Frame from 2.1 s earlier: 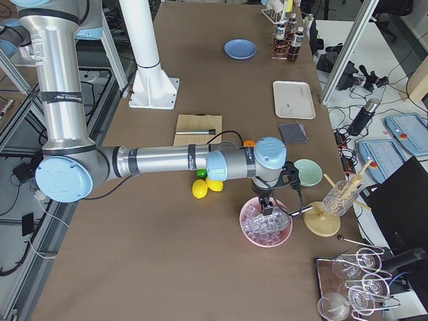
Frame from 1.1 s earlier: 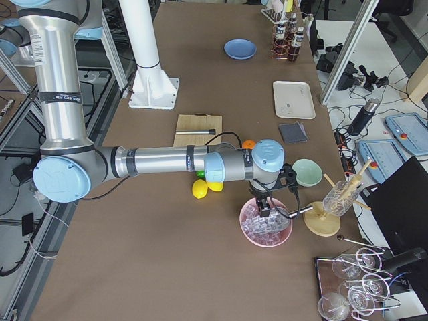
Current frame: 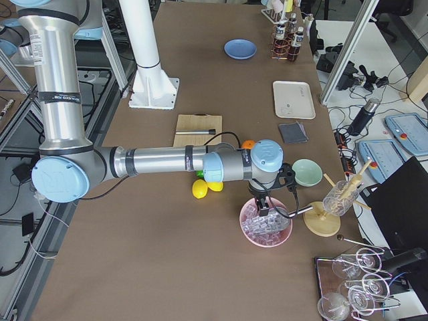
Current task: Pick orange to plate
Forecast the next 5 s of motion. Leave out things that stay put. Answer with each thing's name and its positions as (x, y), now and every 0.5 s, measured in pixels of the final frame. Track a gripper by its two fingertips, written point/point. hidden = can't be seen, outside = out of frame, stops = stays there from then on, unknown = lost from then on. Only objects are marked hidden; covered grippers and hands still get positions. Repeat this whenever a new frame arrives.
robot's left gripper: outside outside outside outside outside outside outside outside outside outside/(246, 0) (247, 11)/(246, 16)

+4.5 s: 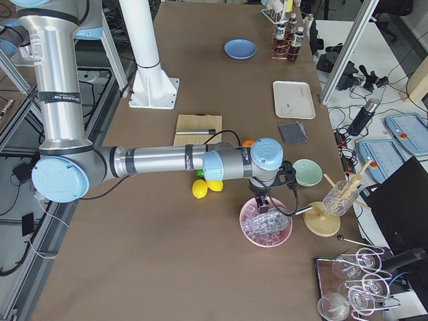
blue plate: (240, 49) (240, 49) (240, 49) (240, 49) (239, 49) (238, 50) (238, 51) (239, 59) (240, 72) (236, 83) (229, 92)
robot's left gripper: outside (247, 10)/(246, 15) (242, 27)/(242, 31) (239, 38)/(238, 42) (238, 41)/(237, 45) (236, 45)/(236, 45) (238, 43)/(238, 44) (242, 43)/(242, 44) (242, 59)/(242, 59) (227, 79)/(227, 79) (223, 86)/(223, 86)
robot's right gripper: (254, 185)/(260, 207) (254, 185)/(260, 208) (254, 186)/(259, 209) (255, 184)/(259, 207) (255, 183)/(259, 206) (254, 182)/(259, 205) (257, 179)/(262, 201) (261, 160)/(265, 180) (264, 143)/(267, 161) (261, 130)/(262, 146) (256, 128)/(257, 143)

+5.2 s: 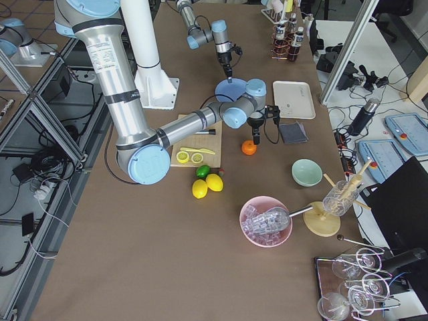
orange: (249, 147) (249, 147) (249, 147) (249, 147) (248, 145) (245, 123) (241, 101) (239, 91) stops
robot's left gripper: (228, 84)/(228, 84) (234, 82)/(235, 83) (236, 75)/(239, 79) (237, 74)/(240, 78) (239, 72)/(242, 76) (249, 55)/(248, 60) (253, 35)/(252, 41) (250, 23)/(249, 30) stops
robot's right gripper: (255, 129)/(256, 143) (252, 131)/(253, 145) (250, 133)/(251, 147) (249, 140)/(251, 153) (250, 141)/(251, 151) (251, 116)/(252, 126) (244, 92)/(245, 102) (239, 86)/(240, 94) (239, 89)/(240, 97) (239, 90)/(240, 98) (247, 80)/(247, 91)

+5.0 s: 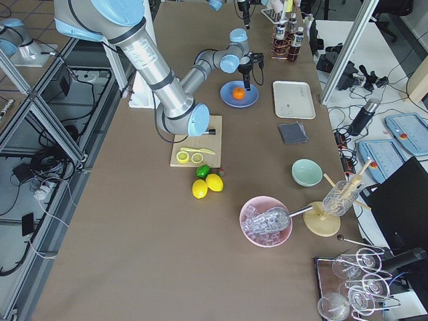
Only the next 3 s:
robot's left gripper: (248, 23)/(247, 30) (247, 12)/(245, 19) outside outside stops
robot's right gripper: (248, 79)/(248, 90) (252, 90)/(254, 103) (251, 136)/(256, 152) (242, 179)/(244, 200) (238, 204)/(239, 229) stops

